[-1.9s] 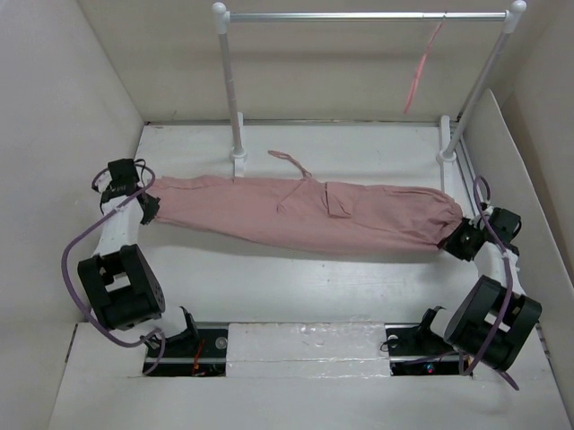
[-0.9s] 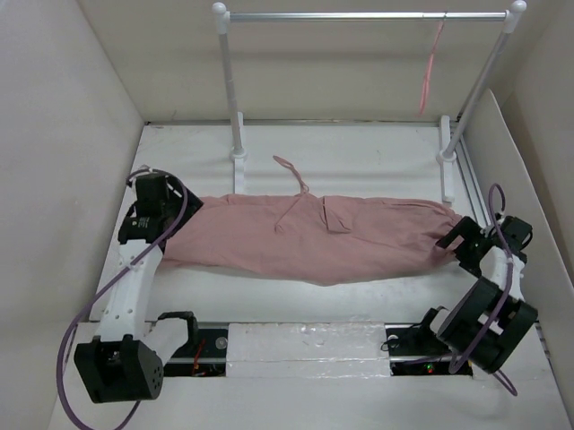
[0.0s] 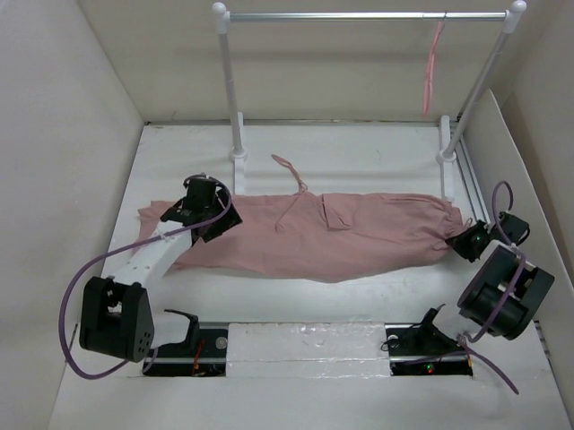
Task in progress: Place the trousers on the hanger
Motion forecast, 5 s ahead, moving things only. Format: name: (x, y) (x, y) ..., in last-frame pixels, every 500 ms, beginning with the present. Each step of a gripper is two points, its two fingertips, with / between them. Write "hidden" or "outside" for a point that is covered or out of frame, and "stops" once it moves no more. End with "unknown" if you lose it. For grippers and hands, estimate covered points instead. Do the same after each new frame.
pink trousers: (303, 235) (345, 233) (331, 234) (288, 240) (258, 244) (260, 244) (260, 244) stops
robot's left gripper: (221, 231)/(239, 221) (286, 255)/(308, 254) (317, 251)/(339, 250) (200, 171)/(220, 157) (171, 174)/(195, 158) (215, 228)/(236, 218) (213, 244)/(233, 235) (247, 197)/(267, 191) (313, 221)/(320, 221) (314, 206)/(320, 205) (330, 185)/(332, 185)
robot's right gripper: (449, 241)/(449, 241) (494, 186)/(495, 186) (422, 172)/(423, 172) (276, 177)/(276, 177) (192, 248)/(215, 233) (290, 223)/(290, 223) (333, 277)/(333, 277) (330, 245)/(330, 245) (331, 271)/(331, 271) (331, 271)/(333, 270) (392, 98)/(392, 98)

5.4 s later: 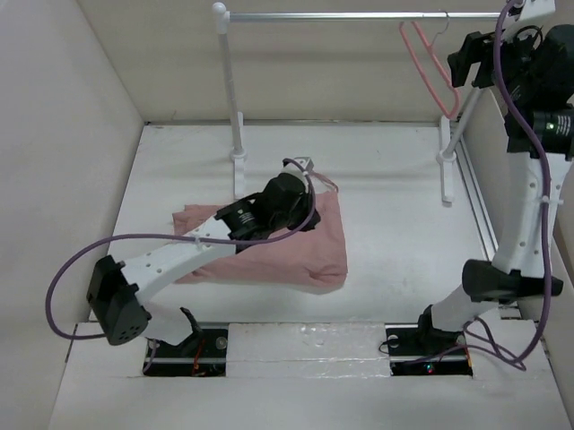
pink hanger: (431, 67) (431, 60) (429, 52) (412, 89) (388, 153) (376, 192) (371, 201) (368, 202) (364, 219) (356, 232) (346, 240)
robot's left gripper: (318, 217)/(321, 217) (301, 233)/(303, 233) (300, 235)/(309, 237) (307, 217)/(324, 221) (353, 187)/(373, 190) (368, 201)/(390, 200) (370, 199)/(388, 196) (368, 204)/(382, 202) (371, 210)/(374, 209) (351, 250)/(353, 249) (342, 245)/(345, 244)
robot's right gripper: (449, 55)/(485, 45) (441, 91)/(467, 84) (440, 88)/(440, 88) (453, 104)/(453, 104) (416, 178)/(416, 178) (395, 218)/(395, 218) (386, 223)/(386, 223) (389, 223)/(389, 223) (375, 238)/(391, 226) (377, 229)/(377, 229) (352, 242)/(356, 240)

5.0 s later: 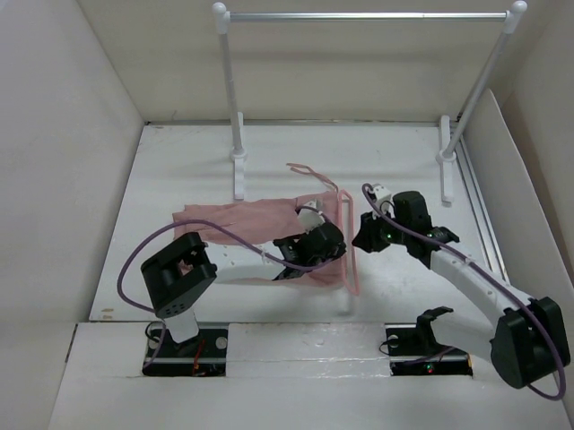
pink trousers: (265, 242) (262, 241) (261, 240) (261, 240) (261, 240) (263, 240) (272, 242) (286, 243) (297, 247) (292, 253) (292, 254)
pink hanger: (346, 240) (344, 239) (342, 238) (342, 238) (342, 238) (341, 239) (339, 240) (329, 237) (330, 241) (325, 247) (324, 247)
robot's left gripper: (342, 245)/(345, 244) (340, 247)/(342, 246) (337, 246)/(340, 245) (337, 247)/(340, 246) (337, 248)/(339, 246) (336, 247)/(338, 246) (335, 247)/(337, 246) (324, 242)/(327, 240) (325, 244)/(327, 242) (320, 256)/(322, 255) (323, 254)/(326, 253)
robot's right gripper: (352, 242)/(356, 240) (338, 241)/(348, 238) (339, 235)/(344, 234) (342, 220)/(347, 218) (335, 237)/(342, 234) (333, 238)/(333, 238) (353, 229)/(353, 229) (369, 234)/(369, 234) (383, 245)/(383, 245) (384, 248)/(391, 250) (370, 260)/(385, 259)

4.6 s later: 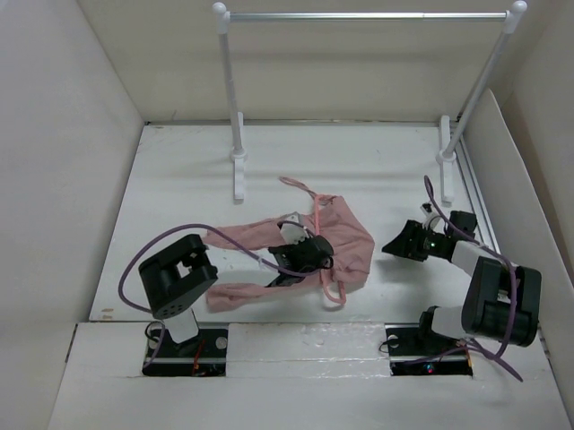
pink trousers: (291, 254) (292, 254) (290, 257) (287, 265) (285, 273) (284, 275) (283, 276) (293, 269) (310, 252) (315, 252) (317, 253)
pink hanger: (324, 248) (324, 247) (319, 247) (310, 249) (303, 251) (302, 254) (302, 255) (303, 254) (302, 254) (313, 247) (318, 238)
robot's left gripper: (320, 257)/(322, 255) (323, 254)/(326, 253) (316, 254)/(319, 252) (314, 249)/(317, 248) (299, 259)/(302, 258) (301, 261)/(304, 260) (300, 262)/(303, 261) (299, 261)/(302, 260) (297, 259)/(300, 258) (307, 249)/(310, 249) (310, 242)/(313, 242)
robot's right gripper: (383, 248)/(392, 251) (368, 260)/(382, 258) (367, 261)/(367, 261) (390, 253)/(390, 253) (389, 258)/(400, 260) (328, 197)/(340, 186) (317, 219)/(328, 212) (329, 223)/(329, 223) (369, 212)/(369, 212) (374, 220)/(374, 220) (370, 222)/(381, 222)

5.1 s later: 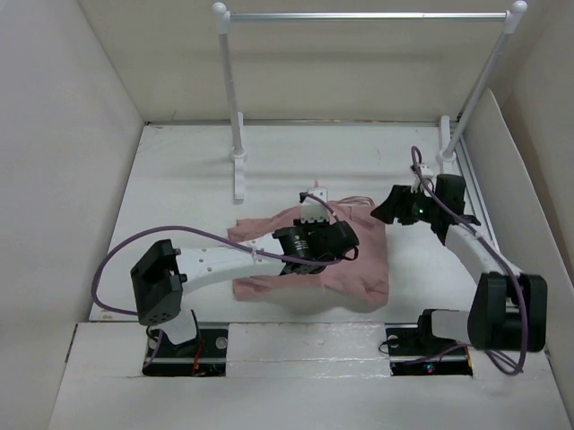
pink trousers: (317, 253) (331, 229) (338, 229) (340, 220) (346, 199) (341, 200) (339, 187) (378, 152) (394, 149) (407, 159) (429, 156)
pink hanger: (318, 236) (344, 197) (352, 196) (352, 192) (348, 178) (350, 174) (356, 154) (397, 102) (406, 96) (412, 93) (420, 96)
robot's left gripper: (316, 234)/(319, 234) (333, 189)/(337, 189) (338, 196)/(342, 196) (344, 193)/(348, 193) (339, 188)/(343, 187) (337, 187)/(359, 186) (304, 163)/(333, 158) (275, 179)/(300, 174) (271, 196)/(295, 193) (281, 198)/(308, 199) (288, 182)/(316, 181)
robot's right gripper: (371, 211)/(386, 210) (373, 208)/(386, 194) (346, 228)/(353, 217) (333, 238)/(339, 229) (324, 239)/(325, 238) (327, 234)/(329, 234) (338, 200)/(340, 199) (396, 124)/(397, 124) (421, 106)/(422, 106) (458, 93)/(459, 93) (477, 76)/(477, 77)

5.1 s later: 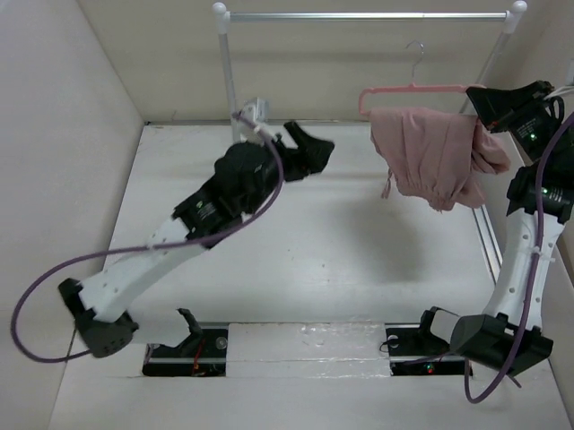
pink trousers: (435, 154) (419, 179) (462, 144) (482, 129) (494, 124) (484, 124) (466, 123) (444, 121) (434, 93) (446, 99) (455, 107)
pink hanger: (422, 97) (415, 107) (462, 73) (490, 59) (503, 56) (495, 57) (484, 61) (477, 74) (463, 55) (471, 60) (479, 68)
robot's left gripper: (305, 149)/(331, 143) (362, 125)/(387, 110) (331, 127)/(354, 117) (301, 168)/(326, 164) (289, 195)/(315, 192) (289, 198)/(315, 195) (289, 202)/(314, 198) (288, 205)/(314, 201) (286, 204)/(312, 199) (277, 193)/(308, 190) (247, 225)/(275, 221)
robot's right gripper: (473, 86)/(473, 86) (459, 101)/(459, 101) (517, 61)/(518, 61) (540, 44)/(541, 45) (556, 41)/(556, 41) (535, 37)/(535, 37) (529, 53)/(529, 53) (505, 66)/(537, 74) (506, 97)/(523, 101) (411, 185)/(433, 181) (397, 282)/(426, 274)

